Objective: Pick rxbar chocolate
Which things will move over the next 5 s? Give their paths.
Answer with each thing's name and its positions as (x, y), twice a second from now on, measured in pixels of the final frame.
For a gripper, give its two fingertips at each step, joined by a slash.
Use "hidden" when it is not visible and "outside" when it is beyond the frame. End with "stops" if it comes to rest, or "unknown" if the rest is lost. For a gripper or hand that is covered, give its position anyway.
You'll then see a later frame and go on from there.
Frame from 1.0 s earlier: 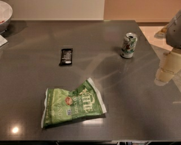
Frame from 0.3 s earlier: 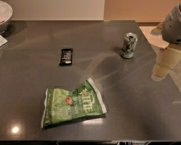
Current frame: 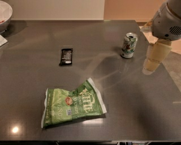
black RXBAR chocolate bar: (66, 57) (66, 57) (66, 57) (66, 57) (66, 57) (66, 57) (66, 57) (66, 57) (66, 57) (67, 56) (71, 55)
robot gripper: (147, 72)/(142, 30) (126, 66)/(122, 28) (108, 63)/(105, 29) (92, 61)/(91, 32) (79, 63)/(79, 35) (72, 65)/(72, 39) (67, 66)/(68, 41) (65, 66)/(66, 45) (64, 64)/(65, 50) (66, 61)/(66, 52) (69, 59)/(69, 51)

